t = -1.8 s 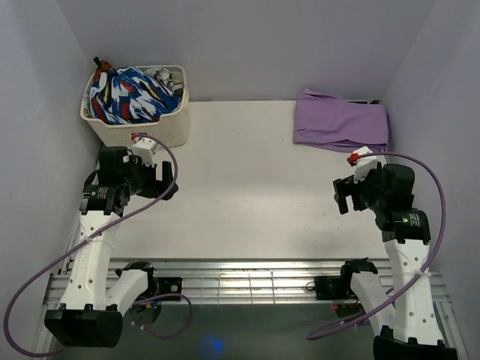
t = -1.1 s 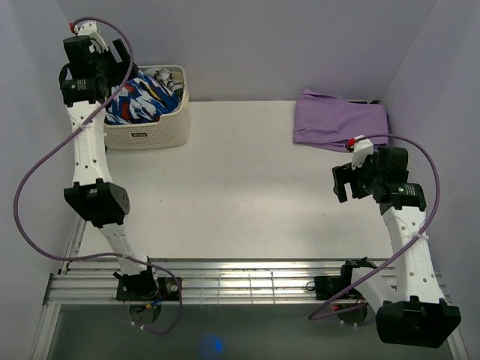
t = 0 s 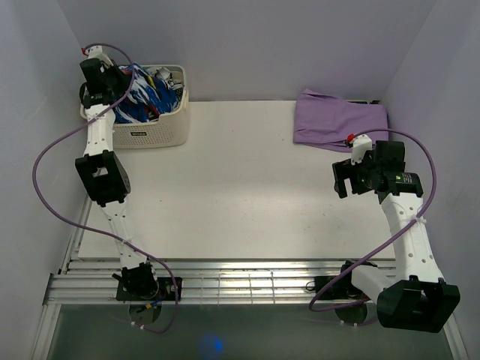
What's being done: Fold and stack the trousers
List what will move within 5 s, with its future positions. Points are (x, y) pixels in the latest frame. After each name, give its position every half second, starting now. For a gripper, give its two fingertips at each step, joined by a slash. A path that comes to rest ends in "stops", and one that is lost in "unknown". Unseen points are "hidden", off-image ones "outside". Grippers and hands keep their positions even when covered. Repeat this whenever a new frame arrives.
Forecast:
blue patterned trousers: (134, 94) (129, 52) (136, 71) (225, 191) (224, 213) (222, 222) (223, 223) (246, 210) (264, 205) (271, 206) (273, 206)
robot's left gripper: (130, 77)/(130, 77) outside outside (254, 155)/(254, 155) (257, 212)/(257, 212) (225, 233)/(222, 240) (215, 196)/(218, 217) (168, 174)/(181, 184) (163, 180)/(176, 187) (135, 194)/(144, 202) (143, 214)/(146, 224)
robot's right gripper: (336, 187)/(359, 180) (334, 185)/(357, 177) (330, 185)/(352, 176) (328, 182)/(350, 173) (323, 186)/(342, 176) (290, 193)/(304, 186) (267, 197)/(274, 196) (307, 161)/(307, 161) (362, 183)/(362, 183) (370, 190)/(370, 190) (369, 188)/(369, 188)

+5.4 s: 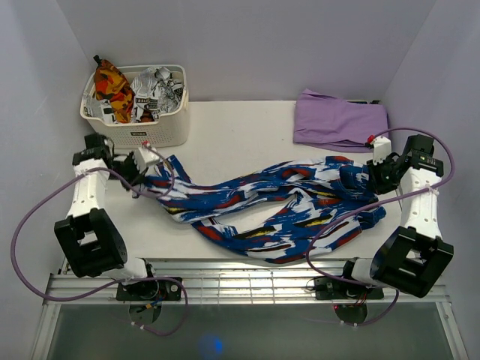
blue patterned trousers: (276, 204) (280, 204) (280, 205) (278, 205) (271, 206) (259, 204) (259, 205) (259, 205) (259, 204) (255, 203) (252, 203)
robot's left gripper: (148, 180)/(148, 180) (199, 137)/(202, 139) (156, 152)/(167, 156) (152, 167)/(162, 170) (157, 179)/(158, 179) (87, 204)/(88, 204) (99, 209)/(118, 211) (129, 159)/(144, 169) (148, 164)/(158, 173) (141, 171)/(141, 171) (100, 162)/(100, 162)
robot's right gripper: (369, 189)/(369, 189) (374, 188)/(374, 188) (374, 191)/(374, 191) (375, 192)/(375, 191) (375, 192)/(376, 192) (377, 196)/(377, 195) (369, 200)/(382, 196) (371, 172)/(390, 168) (351, 184)/(360, 183) (359, 177)/(360, 177) (368, 176)/(369, 175)

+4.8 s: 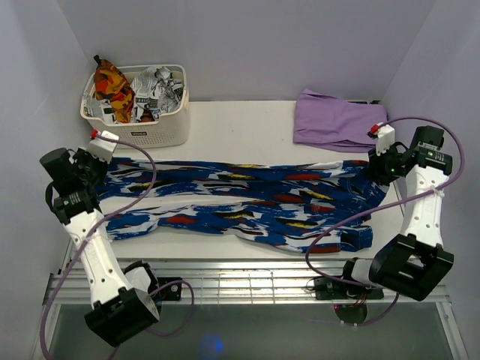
blue patterned trousers: (251, 202) (253, 204) (259, 198) (259, 198) (259, 198) (263, 185) (265, 189) (265, 188) (240, 191) (242, 199) (249, 197)
robot's left gripper: (100, 161)/(100, 161) (137, 170)/(137, 170) (102, 152)/(116, 153) (117, 196)/(130, 196) (117, 217)/(129, 215) (115, 204)/(125, 202) (101, 230)/(115, 227) (110, 223)/(110, 223) (71, 187)/(71, 187) (81, 193)/(81, 193) (113, 183)/(118, 181)
robot's right gripper: (367, 175)/(368, 175) (368, 176)/(369, 175) (371, 161)/(393, 155) (363, 207)/(380, 200) (363, 222)/(364, 221) (381, 177)/(381, 177) (379, 197)/(379, 197) (381, 195)/(382, 195) (392, 200)/(392, 200) (391, 216)/(391, 216) (378, 188)/(384, 186)

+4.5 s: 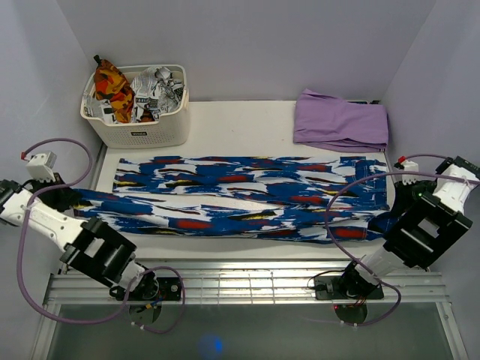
blue patterned trousers: (242, 200) (249, 196) (256, 193) (257, 193) (257, 193) (257, 193) (257, 193) (259, 184) (251, 197) (249, 203) (248, 210)
robot's left gripper: (81, 193)/(81, 193) (113, 183)/(118, 181) (95, 203)/(110, 197) (110, 209)/(123, 204) (105, 192)/(118, 190) (111, 201)/(123, 201) (114, 200)/(126, 200) (119, 199)/(127, 199) (106, 182)/(106, 182) (91, 232)/(105, 227) (125, 187)/(132, 188)
robot's right gripper: (391, 216)/(391, 216) (378, 188)/(384, 186) (387, 211)/(402, 210) (381, 217)/(386, 217) (386, 203)/(386, 203) (373, 223)/(389, 221) (385, 223)/(403, 219) (379, 219)/(386, 217) (390, 201)/(390, 201) (389, 245)/(404, 234) (376, 205)/(382, 200)

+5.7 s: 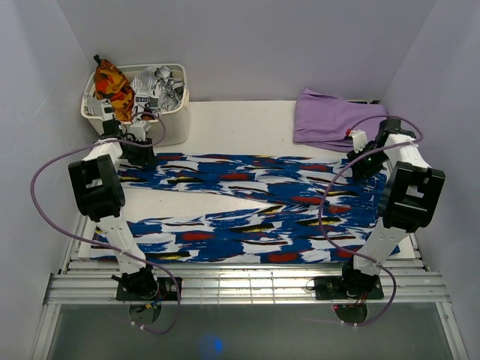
robot's left gripper: (149, 164)/(157, 165) (125, 184)/(130, 183) (114, 190)/(126, 189) (115, 241)/(128, 239) (111, 221)/(123, 218) (126, 171)/(136, 172) (137, 186)/(143, 187) (124, 174)/(133, 178) (130, 180)/(139, 182) (118, 156)/(125, 163) (112, 177)/(116, 184)
robot's right gripper: (354, 181)/(360, 178) (338, 178)/(344, 175) (353, 174)/(364, 167) (350, 223)/(357, 218) (348, 219)/(356, 215) (345, 160)/(352, 157) (339, 190)/(345, 185) (359, 157)/(371, 142) (356, 179)/(358, 174) (358, 171)/(358, 171) (360, 171)/(360, 171)

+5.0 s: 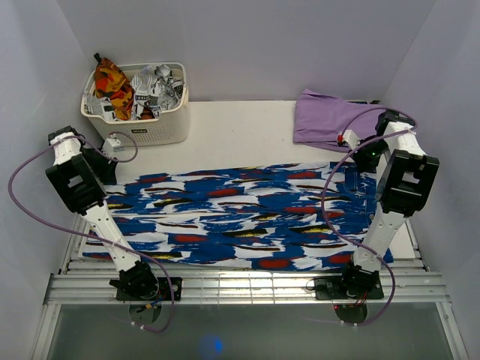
blue patterned trousers: (244, 218) (245, 212) (251, 217) (257, 234) (256, 225) (253, 203) (241, 195) (243, 207) (248, 214) stops
robot's left gripper: (112, 176)/(117, 183) (114, 179)/(114, 179) (91, 178)/(91, 178) (99, 261)/(99, 261) (103, 260)/(103, 260) (105, 191)/(105, 191) (103, 156)/(103, 156) (89, 191)/(89, 191) (96, 217)/(96, 217) (89, 203)/(89, 203) (73, 202)/(91, 213)
robot's right gripper: (359, 171)/(360, 170) (362, 161)/(362, 161) (377, 161)/(377, 160) (372, 240)/(372, 239) (372, 228)/(373, 227) (373, 204)/(374, 203) (377, 180)/(378, 179) (369, 221)/(369, 220) (371, 226)/(372, 226) (375, 219)/(375, 218) (391, 214)/(399, 194)

